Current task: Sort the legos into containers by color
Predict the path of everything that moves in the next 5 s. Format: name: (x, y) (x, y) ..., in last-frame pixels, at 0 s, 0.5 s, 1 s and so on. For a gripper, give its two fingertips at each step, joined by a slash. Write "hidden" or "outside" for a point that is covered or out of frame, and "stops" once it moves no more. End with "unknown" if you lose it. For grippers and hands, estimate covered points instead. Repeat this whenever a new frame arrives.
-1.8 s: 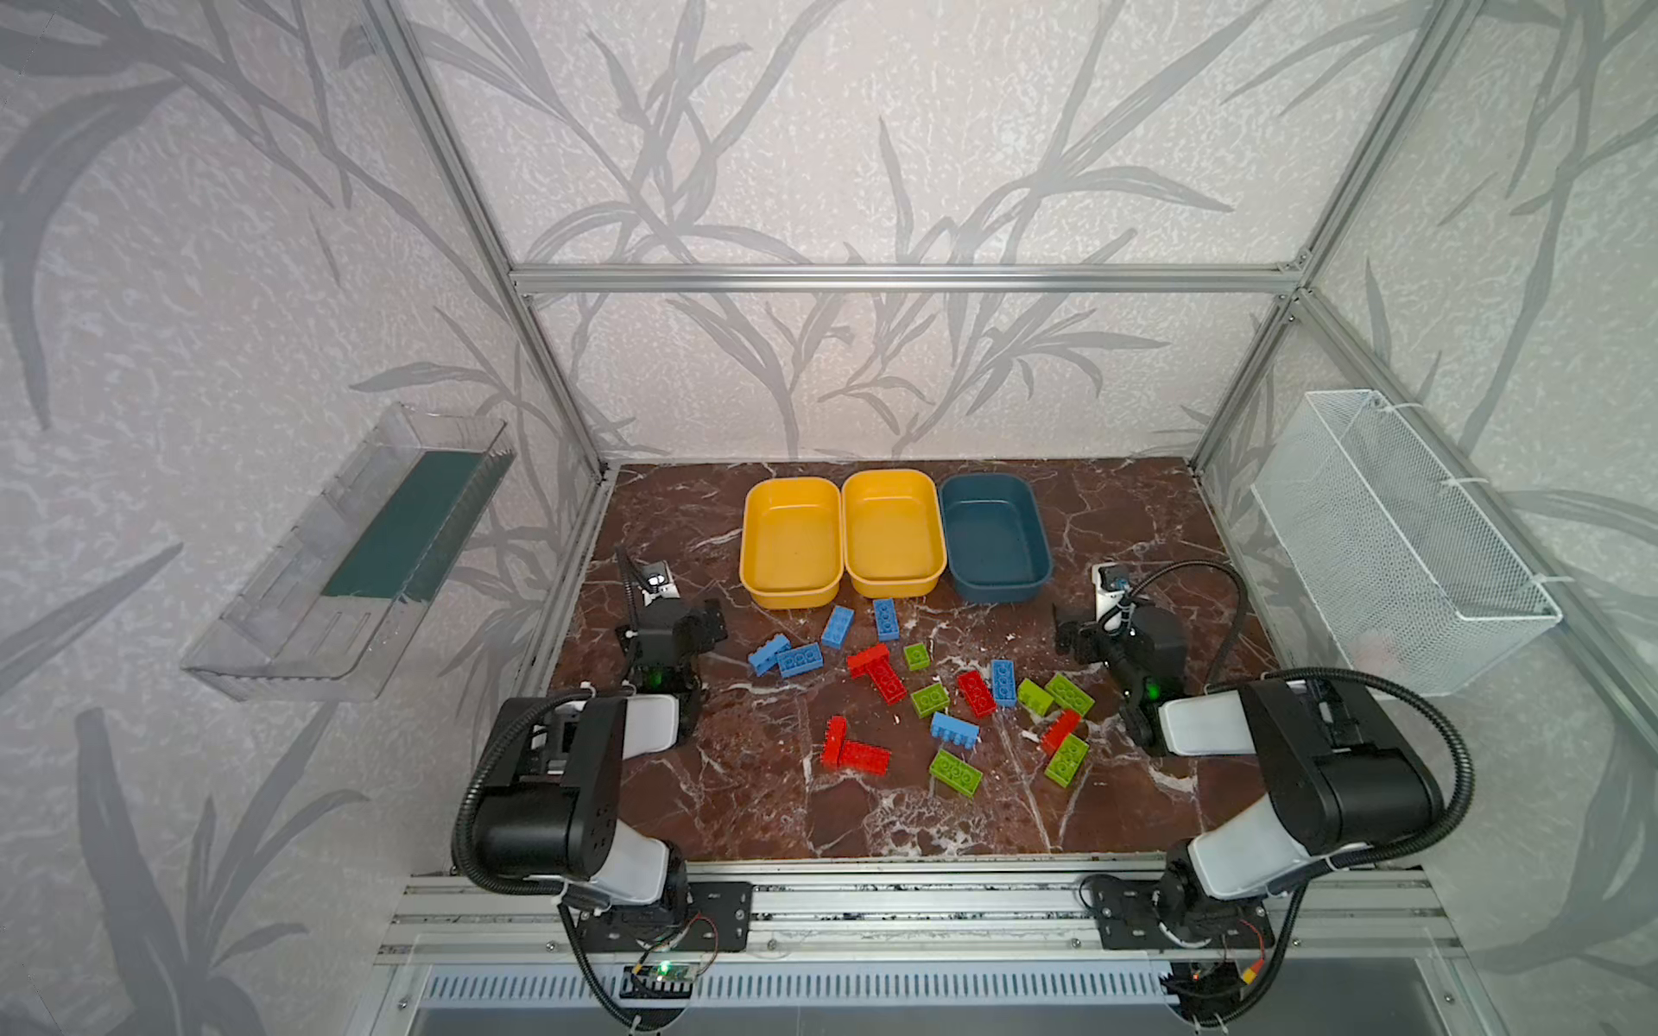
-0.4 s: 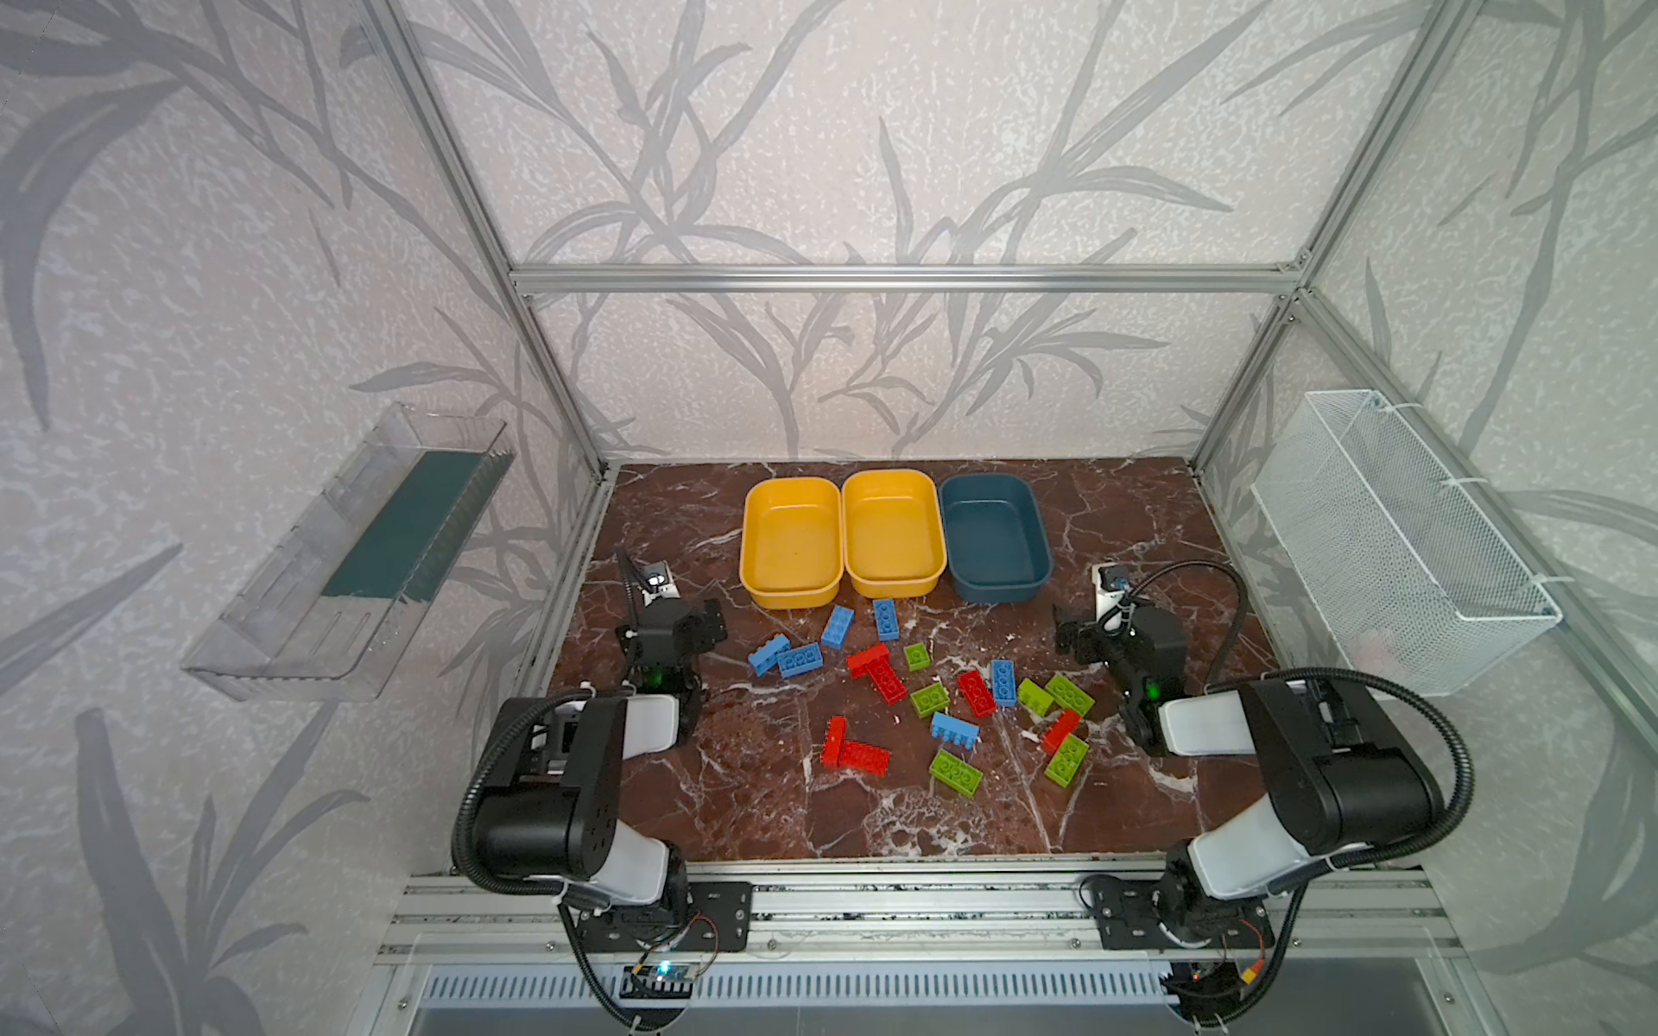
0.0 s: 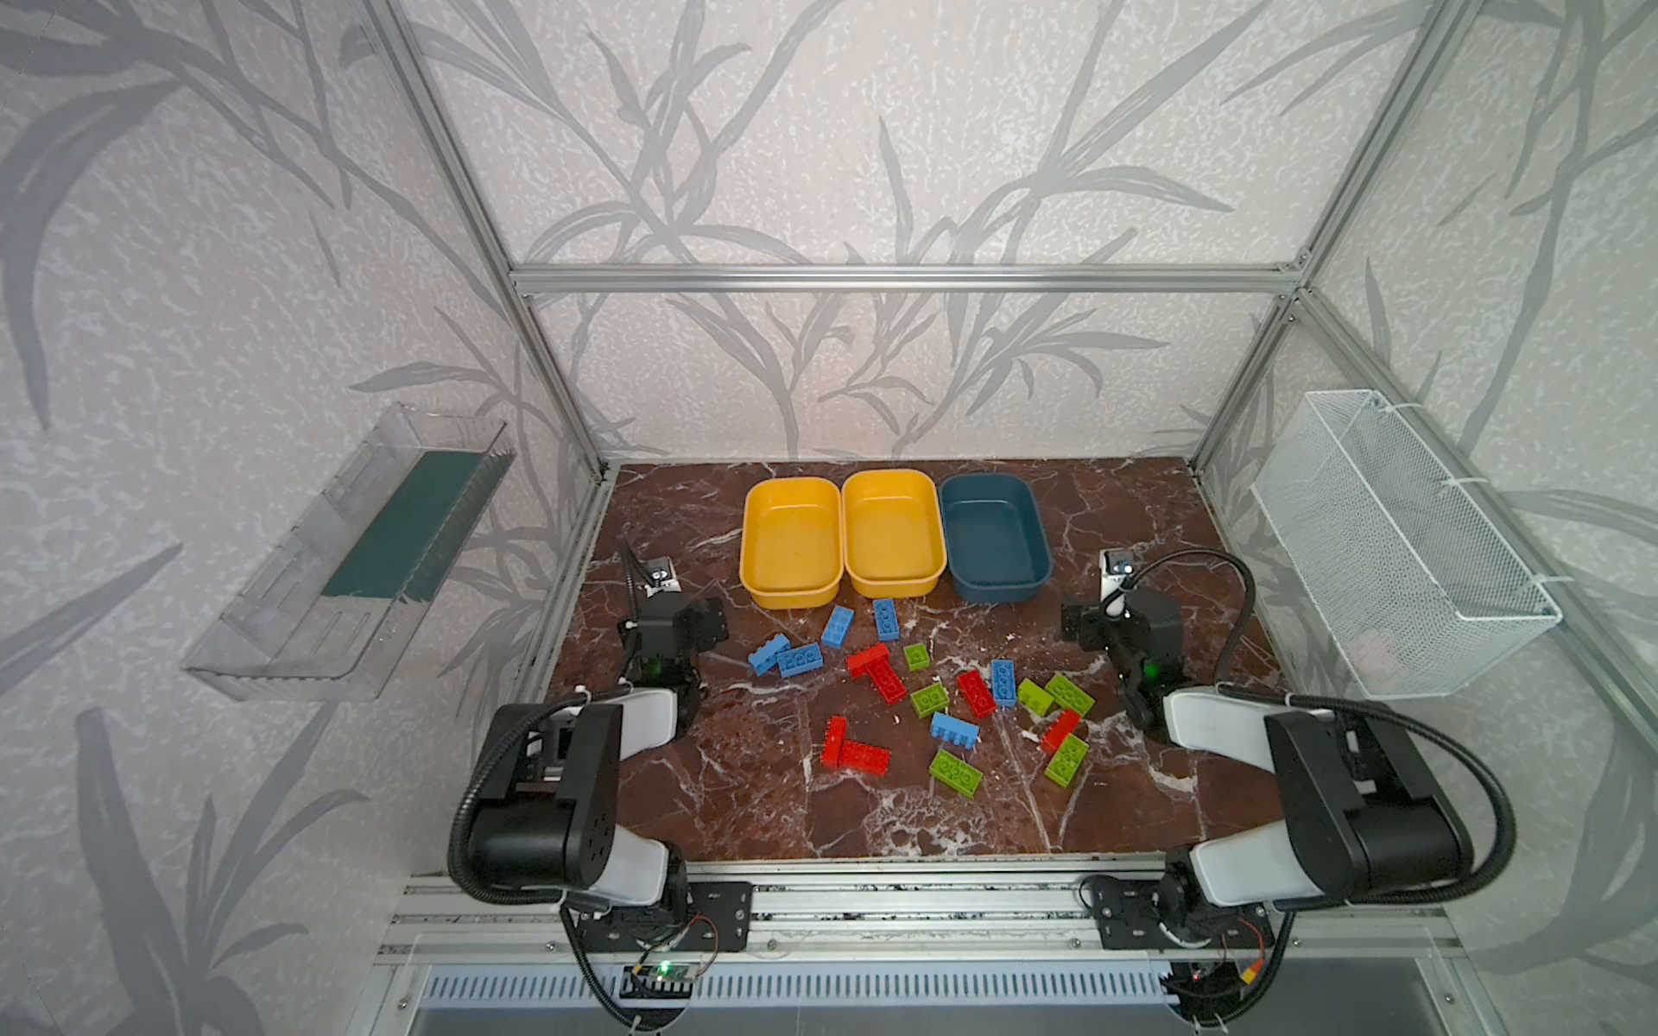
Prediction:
robot's left gripper: (643, 608)/(704, 595) (703, 580)/(766, 570) (827, 641)/(888, 656) (828, 653)/(891, 673) stops
robot's right gripper: (1070, 588)/(1132, 584) (1055, 604)/(1108, 600) (1012, 666)/(1059, 660) (988, 662)/(1024, 657) (1001, 676)/(1036, 670) (1012, 697)/(1042, 690) (1009, 703)/(1036, 696) (1007, 703)/(1027, 699) (1011, 705)/(1026, 702) stops

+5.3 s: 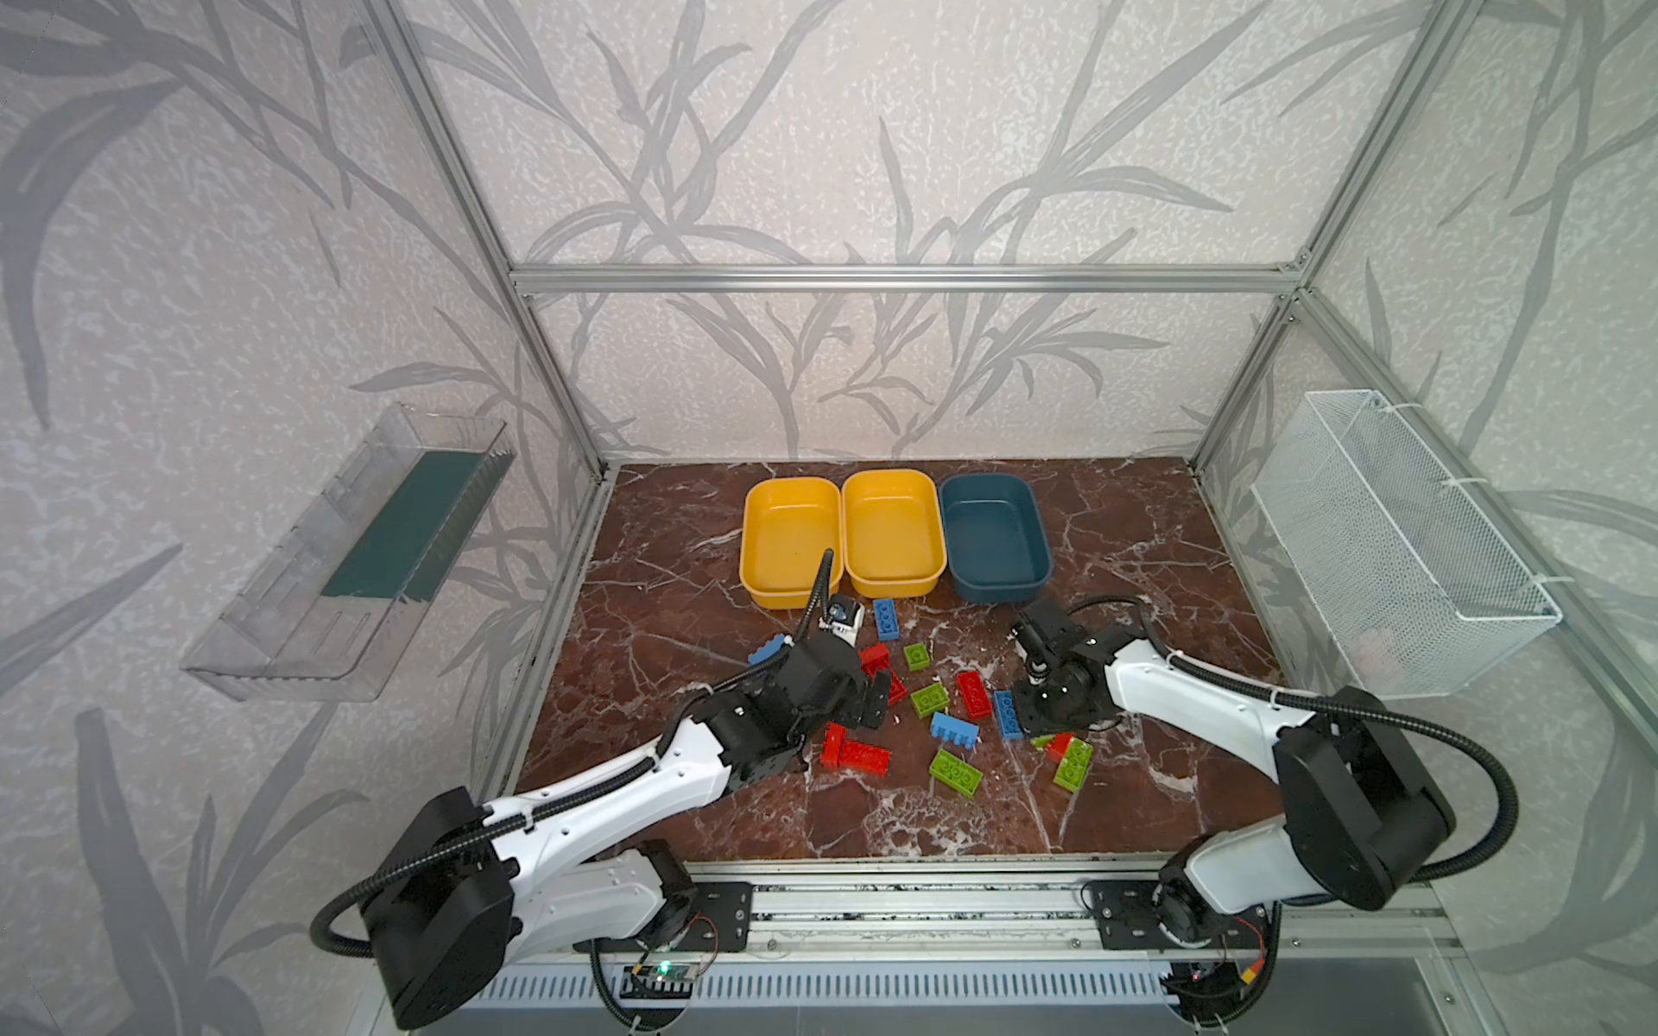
narrow green lego brick: (1041, 728) hidden hidden hidden (1034, 694) (1009, 592) (982, 543) (964, 549) stops
robot's left gripper: (826, 653)/(888, 675) (825, 652)/(887, 674) (824, 653)/(887, 674) (824, 653)/(887, 674) (825, 653)/(887, 675) (834, 645)/(897, 666) (848, 629)/(911, 651) (879, 627)/(940, 652) (895, 665)/(954, 698) stops
robot's right gripper: (1019, 724)/(1045, 721) (1028, 732)/(1053, 730) (1032, 726)/(1053, 726) (1033, 728)/(1047, 729) (1031, 700)/(1041, 700) (1002, 576)/(1011, 577) (982, 529)/(1005, 533) (1014, 586)/(1043, 589) (1054, 683)/(1097, 688) (1061, 697)/(1106, 705) (1062, 707)/(1107, 714)

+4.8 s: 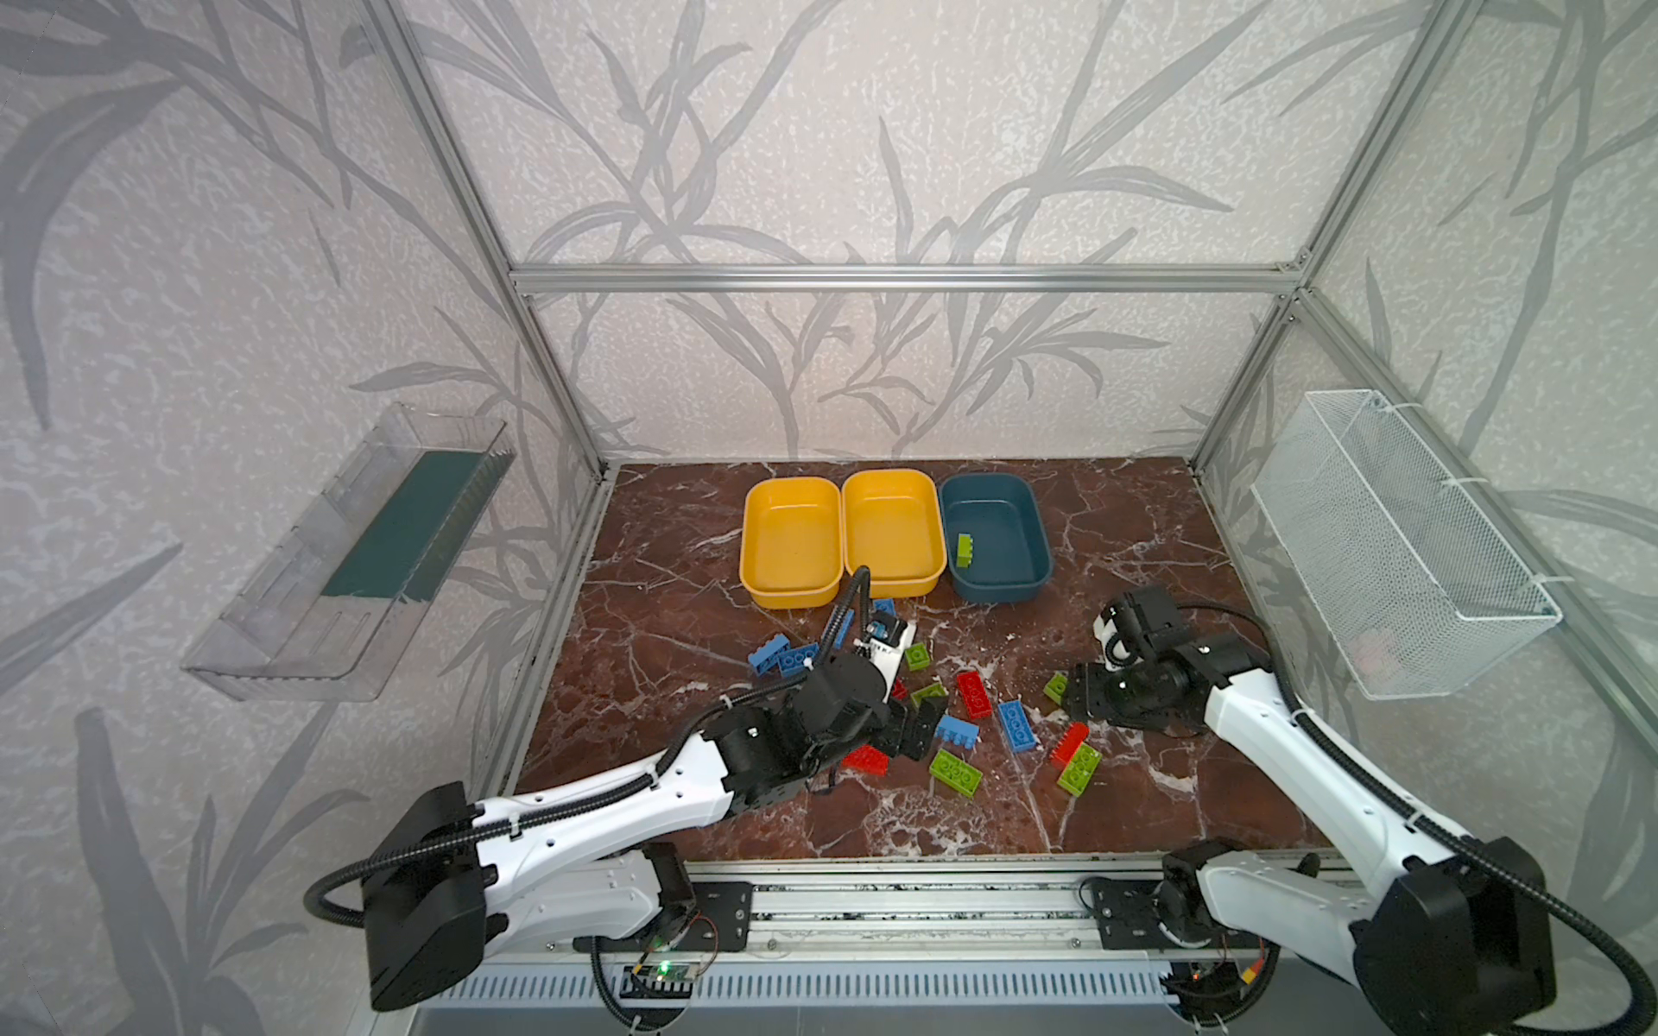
long green lego brick: (1067, 694) (1067, 694) (1067, 694) (1067, 694) (1067, 694) (1074, 692) (1073, 685) (1020, 601) (982, 545) stops
robot's left gripper: (887, 670)/(947, 702) (886, 672)/(946, 706) (885, 671)/(945, 704) (874, 663)/(936, 695) (857, 660)/(921, 689) (856, 659)/(919, 689) (852, 655)/(916, 685) (854, 646)/(918, 676) (862, 626)/(927, 652) (850, 654)/(915, 678) (796, 689)/(860, 705)
robot's right gripper: (1062, 704)/(1107, 711) (1061, 711)/(1107, 718) (1059, 720)/(1104, 727) (1046, 686)/(1091, 686) (1037, 695)/(1080, 692) (1046, 696)/(1087, 692) (1060, 688)/(1073, 687) (1000, 547)/(1012, 546) (962, 536)/(992, 534) (976, 640)/(1014, 631) (914, 666)/(950, 654)

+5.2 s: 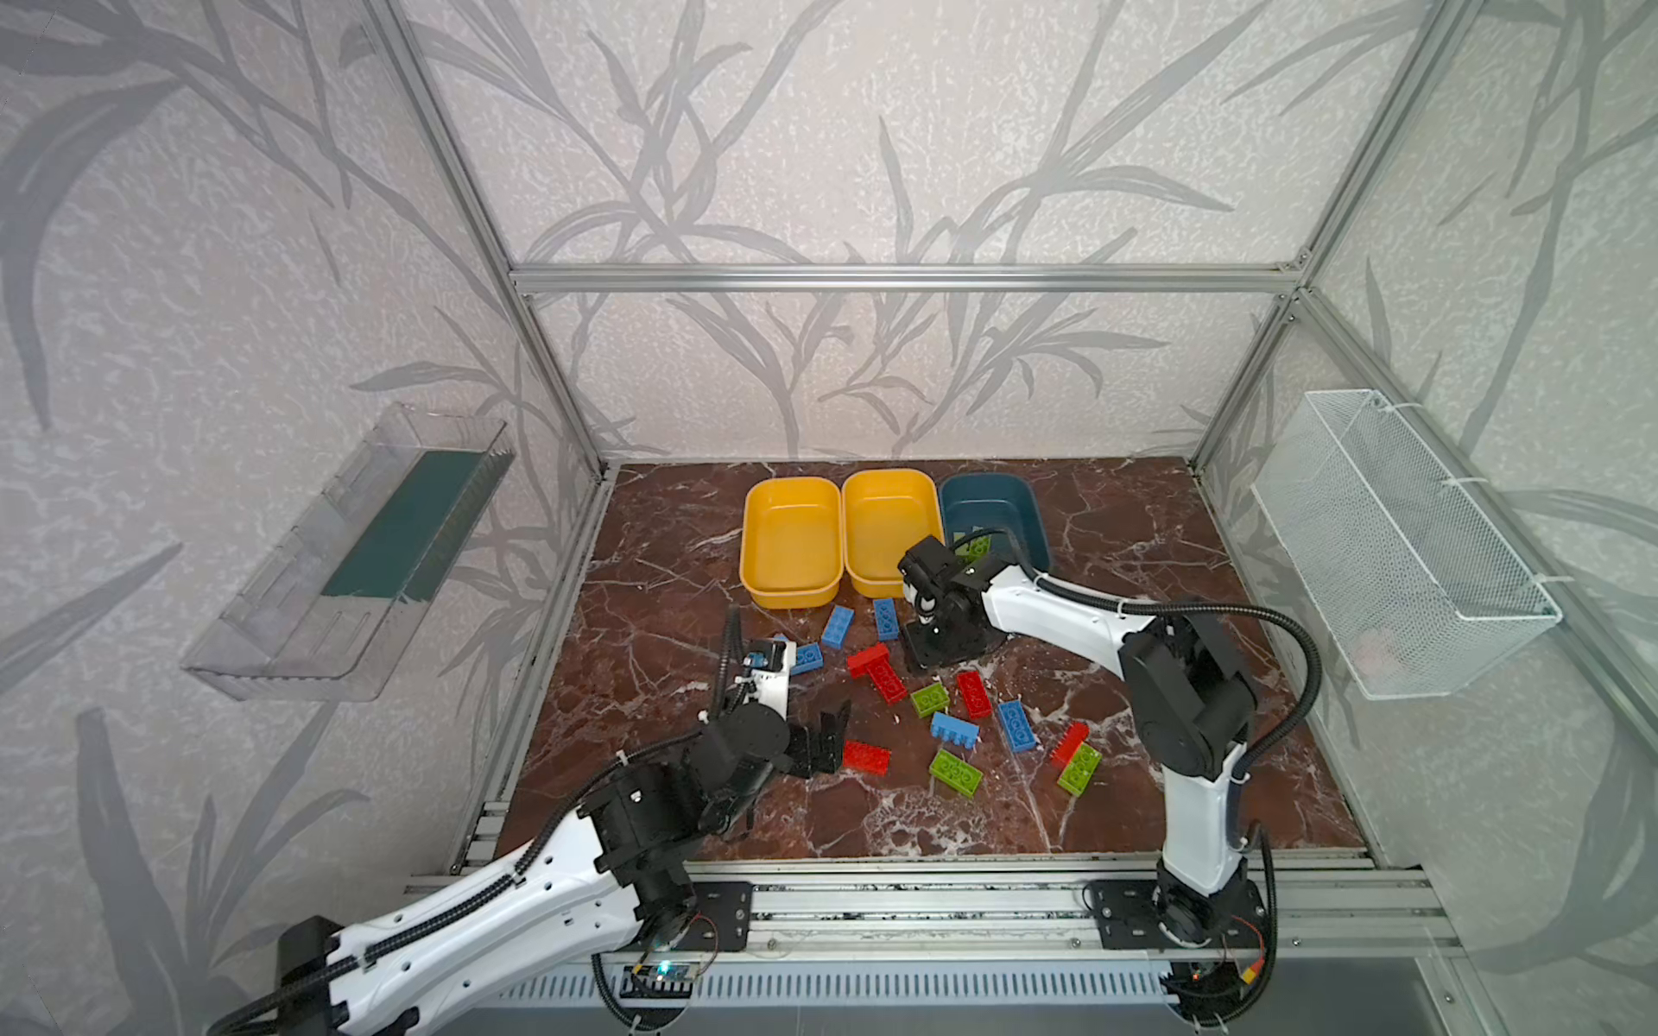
small square green lego brick: (917, 655) hidden hidden hidden hidden hidden (987, 505) (987, 505) (987, 505) (987, 505) hidden
robot's left gripper: (784, 692)/(849, 706) (774, 687)/(841, 698) (800, 665)/(868, 682) (856, 614)/(922, 632) (847, 617)/(913, 633) (794, 683)/(857, 695) (785, 697)/(847, 706) (781, 696)/(844, 704) (780, 688)/(845, 696) (806, 653)/(872, 665) (812, 627)/(875, 631)
robot's right gripper: (906, 668)/(941, 657) (902, 659)/(919, 653) (918, 612)/(935, 606) (975, 514)/(991, 512) (965, 524)/(999, 520) (925, 662)/(963, 644) (918, 702)/(956, 683) (913, 714)/(950, 696) (915, 707)/(940, 694) (937, 591)/(964, 583) (960, 517)/(988, 515)

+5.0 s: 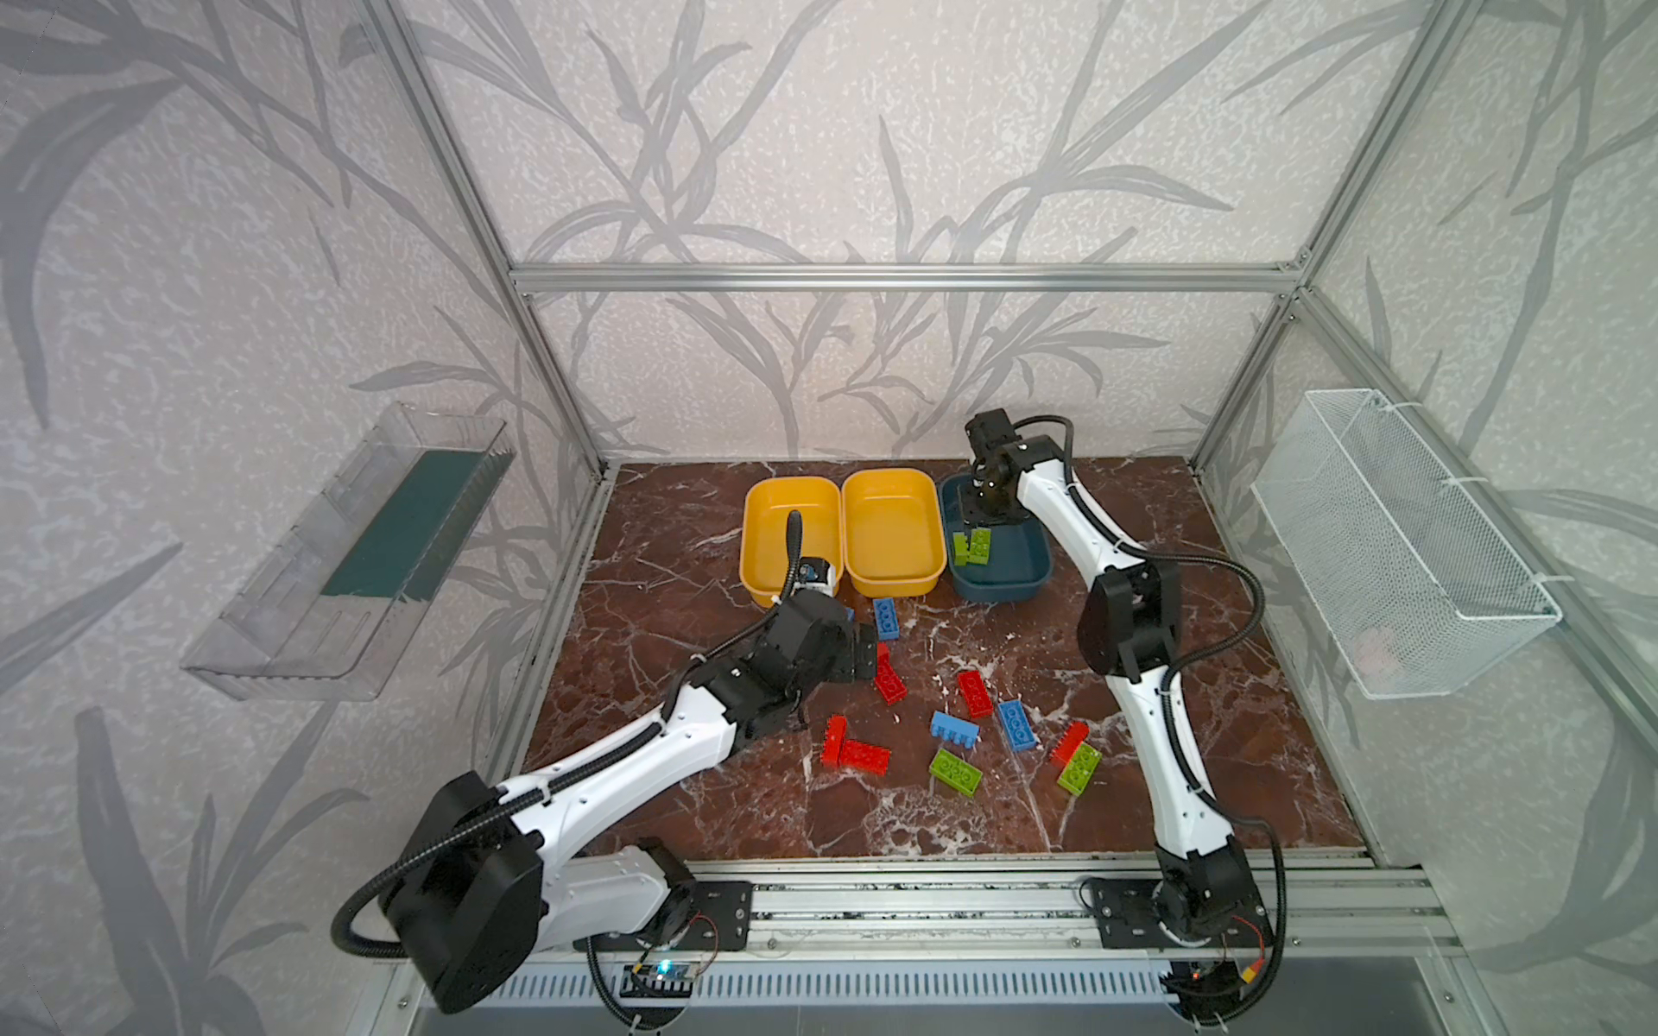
long green lego brick: (956, 772) (956, 772) (956, 772) hidden hidden hidden hidden (982, 536) stops
robot's left gripper: (811, 627)/(874, 632) (813, 630)/(876, 635) (799, 693)/(860, 704) (793, 736)/(851, 745) (780, 738)/(839, 744) (777, 734)/(837, 739) (822, 678)/(887, 691) (825, 630)/(889, 636) (831, 648)/(892, 658) (824, 675)/(881, 690) (824, 676)/(882, 690)
robot's right gripper: (962, 518)/(988, 515) (958, 541)/(997, 535) (959, 709)/(999, 689) (953, 774)/(990, 750) (933, 786)/(966, 764) (942, 772)/(958, 761) (973, 574)/(991, 571) (971, 515)/(992, 514) (995, 576)/(1033, 573) (1041, 747)/(1085, 747) (1039, 753)/(1083, 754)

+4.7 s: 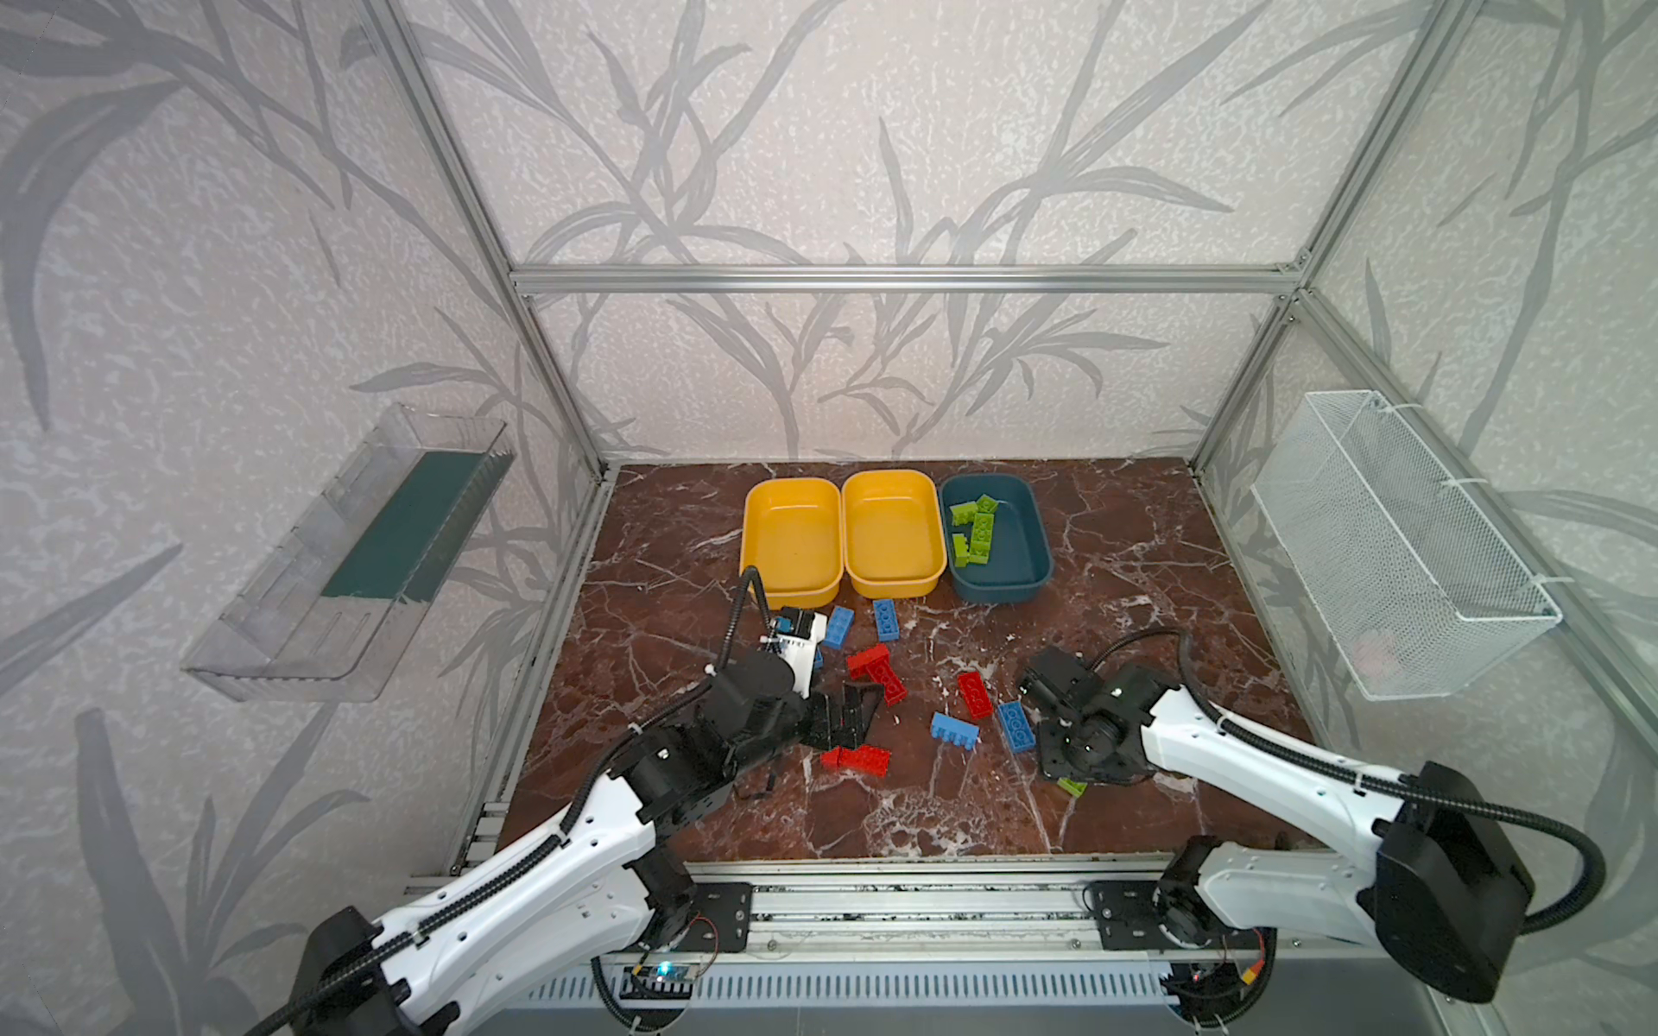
long green lego brick: (1078, 769) (1078, 769) (1078, 769) (1078, 769) (1078, 773) (1079, 749) (1058, 657) (1017, 545) stops
robot's left gripper: (825, 676)/(882, 691) (821, 675)/(879, 689) (822, 678)/(881, 691) (828, 679)/(886, 692) (828, 677)/(886, 691) (829, 681)/(888, 694) (846, 658)/(906, 671) (864, 619)/(926, 630) (856, 635)/(918, 647) (807, 693)/(868, 702) (789, 703)/(850, 707)
robot's right gripper: (1047, 762)/(1092, 764) (1026, 739)/(1068, 739) (1026, 723)/(1069, 721) (1069, 759)/(1117, 771) (1059, 754)/(1104, 767) (1070, 761)/(1090, 767) (1055, 619)/(1074, 625) (989, 527)/(1016, 534) (996, 557)/(1033, 563) (1003, 696)/(1042, 695) (967, 686)/(1001, 681)

